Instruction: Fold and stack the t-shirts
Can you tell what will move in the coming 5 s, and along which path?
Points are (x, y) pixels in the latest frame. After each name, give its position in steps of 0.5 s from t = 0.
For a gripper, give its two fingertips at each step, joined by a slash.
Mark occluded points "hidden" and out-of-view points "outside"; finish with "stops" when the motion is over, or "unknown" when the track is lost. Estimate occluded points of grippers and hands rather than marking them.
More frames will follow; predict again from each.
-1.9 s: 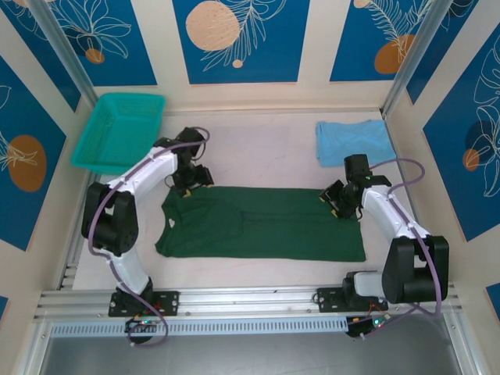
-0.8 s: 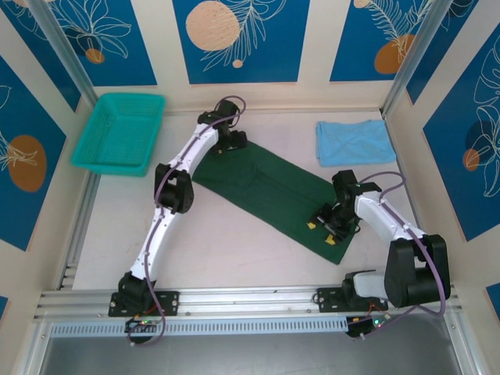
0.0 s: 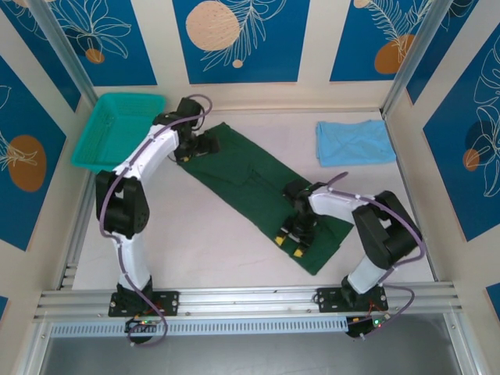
dark green t-shirt: (264, 195) (249, 193) (248, 197) (249, 202) (244, 200) (239, 195) (239, 195) (239, 195) (239, 195) (240, 197) (242, 205)
robot's left gripper: (190, 159)/(214, 151) (192, 156)/(214, 149) (202, 155)/(222, 151) (239, 150)/(256, 146) (231, 145)/(249, 139) (212, 131)/(236, 124) (185, 246)/(204, 240) (194, 271)/(207, 263) (200, 267)/(205, 265) (201, 268)/(201, 268) (199, 262)/(199, 262)
robot's right gripper: (282, 244)/(295, 253) (218, 233)/(233, 240) (229, 237)/(245, 242) (212, 255)/(229, 259) (222, 256)/(240, 259) (271, 205)/(287, 213) (281, 242)/(295, 250) (275, 256)/(288, 262) (277, 261)/(284, 263) (278, 268)/(278, 268) (282, 272)/(282, 272)

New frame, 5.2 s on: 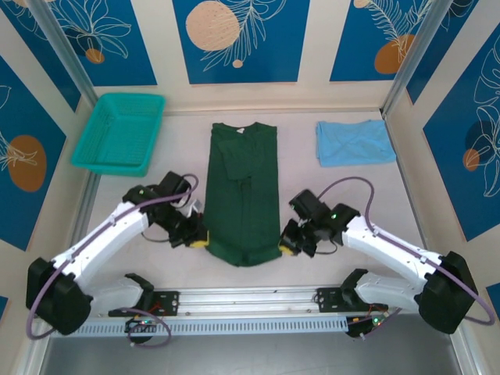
dark green t-shirt: (243, 195) (242, 182) (242, 174) (243, 173) (244, 179) (243, 196) (242, 201) stops
robot's left gripper: (206, 243)/(206, 243) (211, 180)/(211, 180) (209, 175)/(210, 174) (198, 164)/(210, 153) (222, 212)/(230, 210) (199, 252)/(208, 248) (217, 201)/(223, 199) (213, 192)/(216, 191) (199, 189)/(211, 183) (190, 248)/(204, 238) (198, 251)/(205, 244)
robot's right gripper: (283, 248)/(283, 248) (278, 184)/(278, 184) (278, 173)/(278, 173) (286, 171)/(294, 180) (264, 213)/(268, 216) (270, 249)/(275, 252) (269, 212)/(272, 214) (272, 192)/(273, 193) (276, 189)/(284, 197) (276, 234)/(291, 243) (280, 243)/(289, 247)

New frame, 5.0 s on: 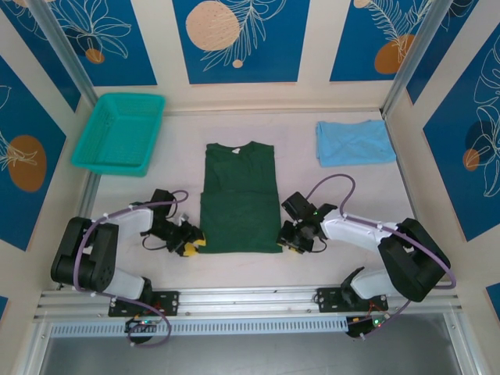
dark green t-shirt: (241, 200) (241, 200) (241, 200) (241, 200) (241, 210) (240, 215) (238, 205) (236, 189) (235, 184) (234, 186) (232, 188)
robot's left gripper: (198, 251)/(205, 244) (200, 251)/(204, 248) (199, 251)/(204, 248) (201, 249)/(201, 249) (198, 253)/(198, 253) (198, 257)/(198, 257) (202, 208)/(202, 208) (209, 159)/(209, 159) (198, 144)/(212, 130) (219, 184)/(231, 178) (207, 201)/(226, 192)
robot's right gripper: (281, 243)/(289, 247) (280, 244)/(288, 247) (275, 248)/(286, 252) (278, 251)/(280, 251) (279, 259)/(279, 259) (280, 273)/(280, 273) (276, 212)/(276, 212) (270, 162)/(270, 162) (281, 159)/(289, 168) (249, 187)/(257, 193) (252, 196)/(263, 204)

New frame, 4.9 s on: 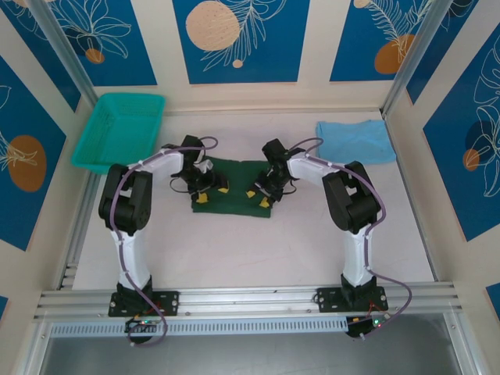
dark green t-shirt: (233, 187) (230, 191) (229, 191) (258, 176) (289, 153) (310, 139) (328, 133) (337, 135) (343, 141) stops
robot's left gripper: (208, 200)/(225, 192) (198, 180)/(221, 169) (176, 217)/(202, 207) (170, 224)/(196, 214) (166, 229)/(193, 219) (164, 233)/(191, 223) (163, 235)/(191, 225) (163, 237)/(190, 229) (156, 240)/(185, 233) (157, 231)/(186, 224) (135, 214)/(165, 207)
robot's right gripper: (252, 196)/(261, 203) (260, 169)/(279, 183) (250, 185)/(263, 189) (276, 175)/(278, 176) (304, 131)/(306, 131) (328, 122)/(329, 122) (337, 115)/(339, 115) (356, 118)/(358, 118) (371, 126)/(385, 126) (368, 132)/(390, 140) (321, 157)/(351, 164)

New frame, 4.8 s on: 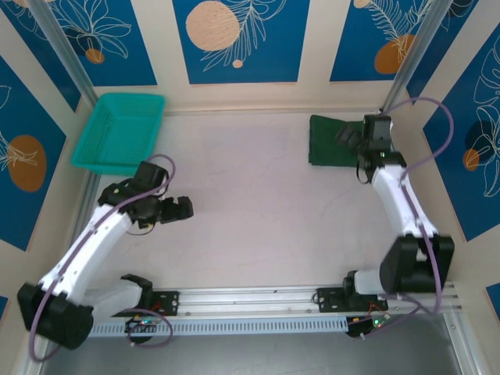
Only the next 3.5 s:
robot's left gripper: (158, 219)/(187, 213) (122, 220)/(152, 211) (119, 192)/(149, 183) (119, 211)/(148, 203) (133, 197)/(161, 195) (148, 183)/(175, 185) (151, 179)/(177, 181) (151, 178)/(177, 181)
robot's right gripper: (347, 135)/(373, 149) (322, 178)/(351, 182) (324, 175)/(351, 180) (316, 184)/(342, 184) (314, 177)/(339, 176) (313, 180)/(339, 178) (320, 171)/(346, 172) (320, 171)/(346, 172)

